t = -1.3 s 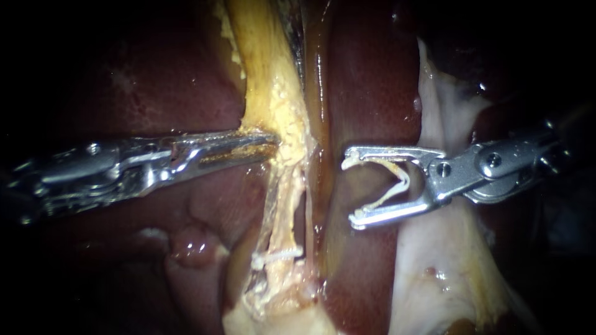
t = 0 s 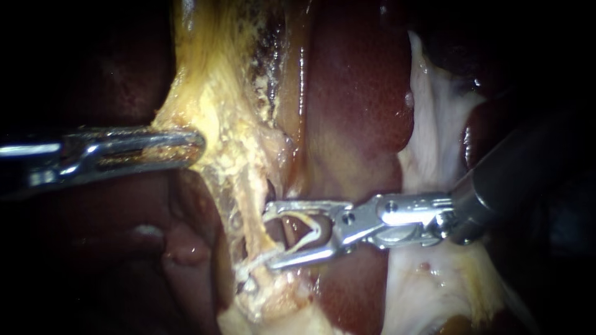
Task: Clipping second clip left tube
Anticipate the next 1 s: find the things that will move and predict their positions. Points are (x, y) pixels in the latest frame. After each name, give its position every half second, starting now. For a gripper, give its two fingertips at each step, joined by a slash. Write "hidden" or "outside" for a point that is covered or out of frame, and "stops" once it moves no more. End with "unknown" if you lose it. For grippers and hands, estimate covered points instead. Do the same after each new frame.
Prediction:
white surgical clip: (294, 234) (270, 259) (254, 272)
right gripper: (266, 207)/(269, 265) (251, 233)/(244, 290) (238, 248)/(227, 301)

